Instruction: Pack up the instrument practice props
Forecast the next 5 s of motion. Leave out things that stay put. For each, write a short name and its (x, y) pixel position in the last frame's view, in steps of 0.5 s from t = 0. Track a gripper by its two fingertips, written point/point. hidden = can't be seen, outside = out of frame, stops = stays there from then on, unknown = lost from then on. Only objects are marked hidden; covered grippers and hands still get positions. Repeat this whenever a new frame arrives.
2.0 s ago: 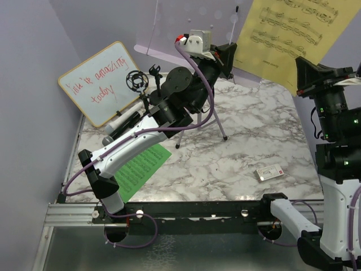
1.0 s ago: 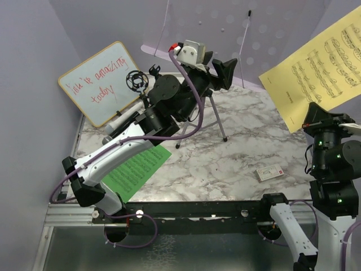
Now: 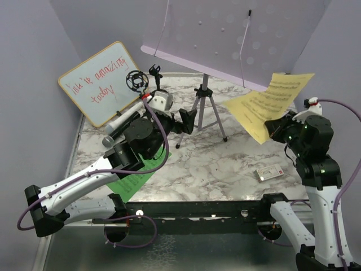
yellow sheet music: (267, 104) (250, 118) (232, 141) (228, 141) (227, 141) (226, 141) (232, 142) (215, 144) (180, 143) (168, 136) (155, 128)
robot's left gripper: (174, 102)/(196, 110) (183, 124)/(202, 134) (186, 119)/(203, 123) (196, 129)/(211, 146) (212, 139)/(219, 158) (219, 139)/(226, 152) (224, 140)/(225, 142) (212, 139)/(212, 139) (180, 131)/(180, 131) (162, 121)/(162, 121) (157, 112)/(157, 112)
robot's right gripper: (267, 122)/(268, 122) (250, 129)/(250, 129) (241, 132)/(241, 132) (239, 130)/(239, 130) (238, 130)/(239, 130) (238, 129)/(239, 129) (238, 130)/(239, 130) (235, 130)/(243, 133) (235, 132)/(244, 134) stops

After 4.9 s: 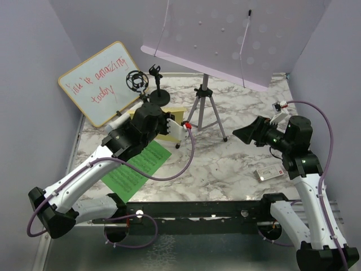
yellow sheet music: (158, 124) (144, 141) (141, 153) (139, 159) (139, 161) (138, 162) (138, 162) (135, 163) (129, 164) stops
robot's left gripper: (159, 109)/(159, 109) (143, 142)/(143, 142) (137, 163)/(137, 164) (133, 161)/(130, 177) (139, 138)/(147, 160) (158, 151)/(176, 157) (164, 177)/(181, 178) (157, 180)/(174, 176) (139, 180)/(157, 175) (155, 148)/(173, 145) (174, 125)/(190, 130)
robot's right gripper: (234, 131)/(245, 132) (235, 131)/(245, 132) (234, 132)/(244, 132) (231, 135)/(241, 136) (229, 136)/(240, 138) (228, 138)/(239, 139) (226, 140)/(236, 139) (225, 141)/(236, 139) (224, 142)/(235, 139) (221, 134)/(231, 131) (219, 132)/(229, 126)

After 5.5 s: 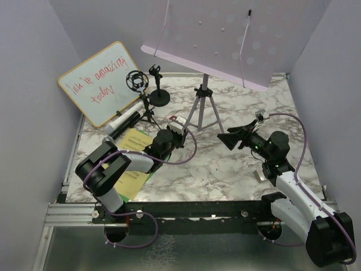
lilac tripod music stand: (221, 47) (214, 49) (208, 50) (223, 50) (223, 50) (223, 50) (223, 50) (226, 51) (225, 51) (219, 51) (215, 50)
robot's left gripper: (186, 129)/(187, 130) (191, 137)/(192, 138) (196, 142)/(200, 142) (201, 138)/(213, 140) (181, 122)/(197, 123) (175, 112)/(193, 115) (188, 104)/(204, 116) (196, 99)/(206, 112) (203, 96)/(207, 103) (202, 98)/(204, 101) (201, 97)/(201, 98)
robot's right gripper: (218, 135)/(227, 129) (218, 134)/(227, 128) (222, 131)/(233, 124) (222, 123)/(234, 113) (217, 103)/(230, 93) (211, 90)/(216, 86) (209, 90)/(212, 88) (211, 92)/(214, 89) (211, 92)/(214, 89) (205, 91)/(207, 88) (204, 91)/(206, 88)

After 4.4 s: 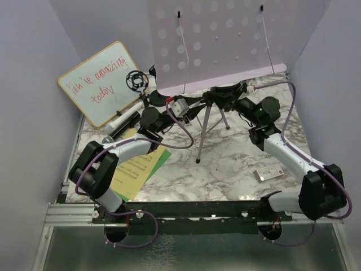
lilac tripod music stand: (221, 51) (215, 50) (215, 50) (215, 50) (215, 50) (215, 50) (215, 50) (214, 49) (214, 49) (213, 49) (211, 49)
robot's left gripper: (203, 97)/(206, 103) (201, 98)/(202, 99) (200, 97)/(201, 97) (196, 98)/(198, 93) (175, 96)/(186, 102) (189, 100)/(197, 113) (197, 96)/(200, 106) (200, 98)/(200, 99) (201, 101)/(202, 102) (203, 103)/(203, 102) (193, 100)/(200, 97)

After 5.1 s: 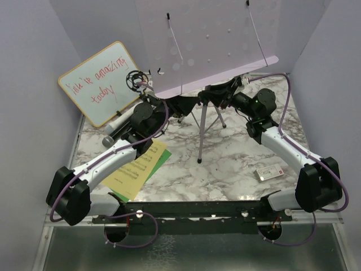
robot's left gripper: (190, 98)/(198, 97) (184, 99)/(195, 112) (196, 98)/(200, 110) (200, 99)/(201, 102) (201, 100)/(202, 101) (202, 100)/(202, 100) (197, 104)/(202, 101) (186, 97)/(198, 108) (196, 100)/(201, 114) (198, 99)/(199, 103) (198, 100)/(199, 101)

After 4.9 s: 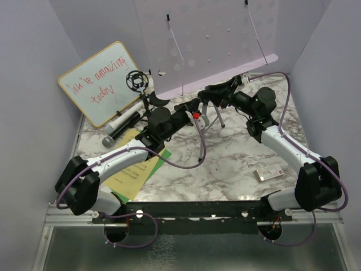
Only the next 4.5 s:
robot's left gripper: (198, 100)/(199, 101) (201, 102)/(202, 102) (200, 104)/(202, 101) (183, 101)/(192, 109) (191, 101)/(197, 113) (198, 97)/(199, 103) (199, 100)/(199, 101) (199, 101)/(199, 101) (195, 103)/(195, 101) (182, 98)/(189, 96)

